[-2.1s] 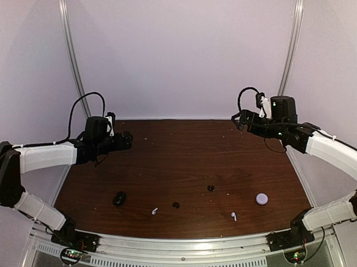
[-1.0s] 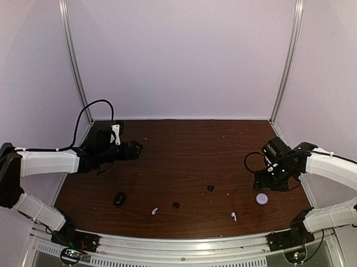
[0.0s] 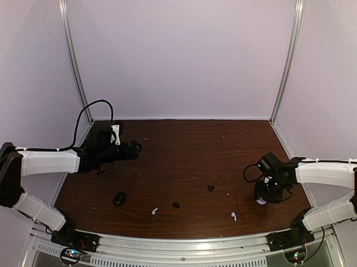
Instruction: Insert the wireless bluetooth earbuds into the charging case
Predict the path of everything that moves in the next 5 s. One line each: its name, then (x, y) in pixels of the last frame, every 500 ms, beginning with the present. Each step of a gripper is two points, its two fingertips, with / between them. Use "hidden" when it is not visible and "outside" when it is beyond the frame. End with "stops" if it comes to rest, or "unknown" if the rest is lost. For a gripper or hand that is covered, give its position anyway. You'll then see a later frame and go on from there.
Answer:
lavender charging case: (262, 199) (258, 196) hidden (201, 171) hidden hidden hidden (190, 173) (185, 161) stops
robot's left gripper: (123, 148)/(141, 147) (124, 148)/(142, 147) (139, 146)/(152, 148) (166, 160)/(171, 164) (187, 174)/(188, 180) (191, 179)/(192, 183) (193, 181)/(193, 182) (186, 168)/(186, 170) (182, 158)/(181, 162) (184, 160)/(184, 165) (185, 160)/(184, 165)
robot's right gripper: (254, 197)/(267, 200) (250, 190)/(260, 191) (219, 165)/(228, 160) (194, 179)/(199, 166) (191, 187)/(193, 172) (190, 189)/(193, 174) (192, 187)/(194, 172) (197, 177)/(208, 153) (194, 164)/(197, 153) (190, 165)/(190, 158) (189, 163)/(189, 159)

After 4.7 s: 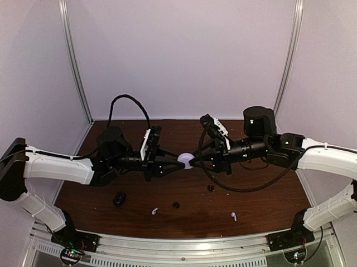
lavender charging case: (186, 161) (184, 162) (184, 160) (183, 160) (184, 159) (185, 158) (185, 161) (178, 166) (177, 168) stops
robot's left gripper: (185, 159)/(184, 164) (185, 159)/(184, 167) (186, 158)/(186, 169) (188, 161)/(187, 169) (188, 162)/(187, 167) (188, 163)/(188, 168) (188, 166)/(187, 171) (181, 171)/(181, 176) (179, 173)/(179, 178) stops
robot's right gripper: (190, 164)/(190, 158) (188, 163)/(188, 159) (188, 162)/(188, 158) (187, 161)/(187, 157) (187, 162)/(188, 153) (189, 148)/(192, 141) (195, 139)/(201, 130) (210, 150)/(221, 145) (226, 199)/(235, 194) (230, 213)/(236, 208) (230, 216)/(236, 212)

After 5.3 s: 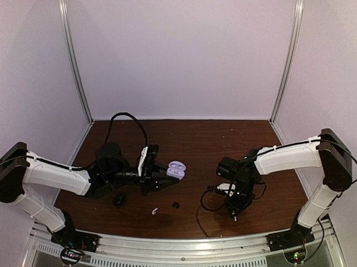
lavender charging case: (176, 170) (175, 171) (174, 168) (172, 163) (171, 159) (169, 157) stops
lavender earbud: (234, 216) (234, 215) (225, 200) (213, 173) (200, 146) (190, 145) (180, 151) (173, 152) (170, 153) hidden hidden
robot's left gripper: (179, 174)/(178, 179) (178, 175)/(178, 180) (175, 174)/(175, 179) (172, 167)/(173, 173) (174, 161)/(175, 167) (171, 160)/(171, 167) (172, 159)/(172, 166) stops
robot's right gripper: (231, 217)/(236, 213) (233, 217)/(235, 214) (220, 193)/(222, 192) (212, 139)/(214, 137) (200, 140)/(202, 136) (192, 147)/(194, 143) (179, 156)/(181, 151) (172, 155)/(174, 150) (169, 158)/(170, 153) stops

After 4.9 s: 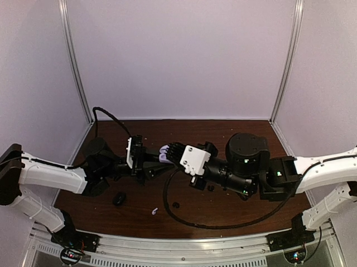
lavender charging case: (168, 154) (169, 155) (170, 154) (172, 153) (172, 153) (172, 151) (172, 151) (171, 150) (171, 149) (167, 146) (157, 141)
lavender earbud: hidden hidden hidden (175, 157) (176, 156) (176, 154) (176, 153) (175, 152) (175, 152) (171, 148) (161, 142)
robot's left gripper: (174, 158)/(174, 164) (174, 160)/(174, 166) (175, 158)/(176, 164) (177, 158)/(177, 164) (176, 156)/(176, 161) (176, 155)/(177, 161) (176, 156)/(176, 162) (176, 155)/(176, 161) (176, 155)/(176, 160) (176, 155)/(176, 161) (162, 146)/(163, 150)
robot's right gripper: (169, 159)/(170, 155) (170, 160)/(172, 154) (171, 161)/(175, 153) (170, 164)/(178, 147) (174, 163)/(191, 135) (176, 156)/(193, 132) (176, 157)/(191, 133) (178, 153)/(194, 131) (180, 151)/(196, 130) (181, 151)/(198, 130) (188, 156)/(202, 134)

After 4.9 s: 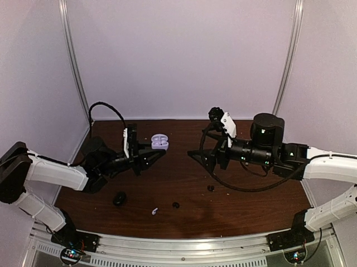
lavender charging case: (160, 142) (137, 135) (132, 137) stops
lavender earbud: (163, 143) (140, 135) (134, 136) (133, 136) (133, 136) (134, 137) stops
robot's left gripper: (164, 146)/(165, 151) (141, 140)/(144, 142) (134, 142)/(137, 143) (134, 143)/(136, 144) (134, 143)/(137, 144) stops
robot's right gripper: (188, 154)/(202, 132) (174, 189)/(178, 168) (157, 207)/(157, 192) (158, 219)/(157, 207) (156, 218)/(155, 207) (155, 216)/(155, 211) (177, 215)/(177, 213) (199, 205)/(200, 203) stops

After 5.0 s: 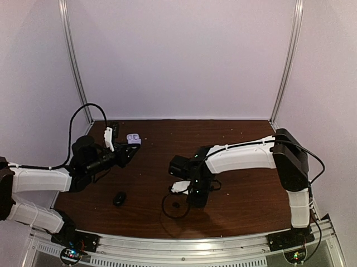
lavender charging case: (133, 139) (133, 139) (134, 140) (134, 140) (135, 140) (135, 139) (136, 137) (147, 144) (154, 134) (152, 128) (152, 127)
lavender earbud: (136, 138) (136, 138) (137, 139) (137, 139) (138, 139) (138, 138) (139, 136) (151, 144) (158, 135) hidden hidden
lavender earbud: hidden hidden hidden hidden hidden hidden hidden (177, 117) (162, 126) (156, 122) (155, 121)
robot's left gripper: (136, 144)/(139, 145) (136, 144)/(139, 145) (137, 145)/(140, 146) (137, 145)/(140, 146) (137, 145)/(140, 146) (137, 145)/(140, 146) (139, 142)/(142, 144) (152, 148)/(153, 152) (158, 137)/(160, 142) (157, 131)/(160, 135) (157, 130)/(160, 134)
robot's right gripper: (197, 207)/(199, 202) (197, 207)/(199, 201) (196, 205)/(198, 199) (196, 204)/(197, 200) (196, 206)/(198, 201) (197, 205)/(198, 203) (184, 170)/(185, 167) (175, 121)/(177, 119) (160, 127)/(161, 123) (154, 125)/(156, 121) (154, 123)/(156, 120)

